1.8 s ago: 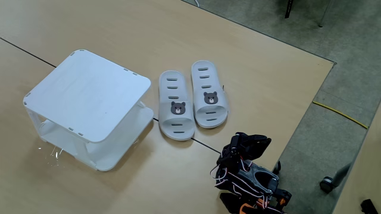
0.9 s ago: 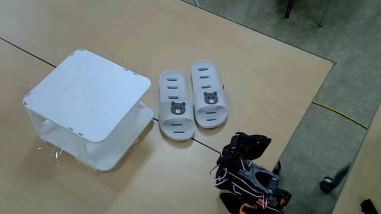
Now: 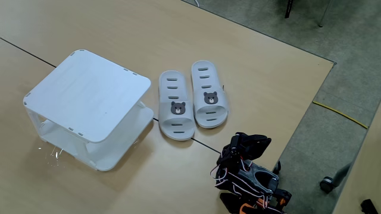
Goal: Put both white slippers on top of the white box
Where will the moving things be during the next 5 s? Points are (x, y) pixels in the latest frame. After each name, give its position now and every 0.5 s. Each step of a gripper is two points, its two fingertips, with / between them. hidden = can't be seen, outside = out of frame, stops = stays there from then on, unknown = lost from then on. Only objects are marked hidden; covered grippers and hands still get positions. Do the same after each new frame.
white slipper with bear face: (176, 106) (176, 106) (176, 106) (176, 106) (176, 106) (176, 106) (176, 106) (176, 103) (173, 93) (170, 78) (166, 56)
black robot gripper: (271, 139)/(270, 141) (238, 129)/(238, 132) (206, 119)/(205, 123) (173, 110)/(172, 114) (177, 122)/(177, 127) (174, 111)/(171, 124) (174, 106)/(173, 120) (177, 96)/(176, 109) (177, 82)/(177, 93) (175, 65)/(174, 72) (173, 41)/(172, 47)

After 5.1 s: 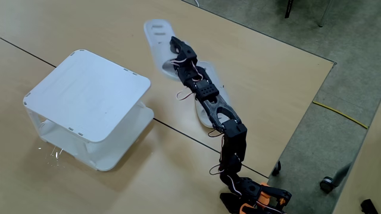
white slipper with bear face: (166, 51) (135, 55) (109, 71) (83, 91) (74, 99) (74, 102) stops
black robot gripper: (173, 36)/(171, 42) (144, 41)/(144, 46) (118, 56)/(118, 61) (92, 75)/(92, 80) (81, 83)/(82, 88) (80, 84)/(84, 96) (87, 83)/(93, 100) (101, 80)/(104, 98) (115, 77)/(115, 96) (150, 88)/(150, 102) (186, 99)/(185, 108)

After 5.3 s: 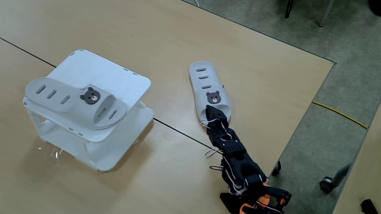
white slipper with bear face: (210, 95) (210, 95) (210, 95) (210, 92) (209, 89) (208, 86) (185, 77) (162, 68) (138, 59) (117, 61) (104, 70)
black robot gripper: (207, 105)/(206, 111) (212, 109)/(210, 117) (211, 104)/(207, 116) (211, 94)/(207, 104) (212, 85)/(207, 92) (212, 75)/(207, 80) (188, 65)/(186, 71) (165, 56)/(164, 62) (141, 46)/(142, 52) (120, 49)/(121, 55) (106, 58)/(111, 67)

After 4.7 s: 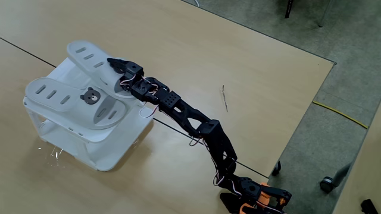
black robot gripper: (107, 58)/(110, 64) (106, 58)/(111, 69) (104, 60)/(111, 73) (102, 63)/(109, 75) (107, 62)/(109, 69) (105, 65)/(110, 77) (113, 65)/(116, 81) (138, 70)/(137, 79) (181, 83)/(178, 85) (233, 114)/(228, 113) (265, 141)/(261, 138)

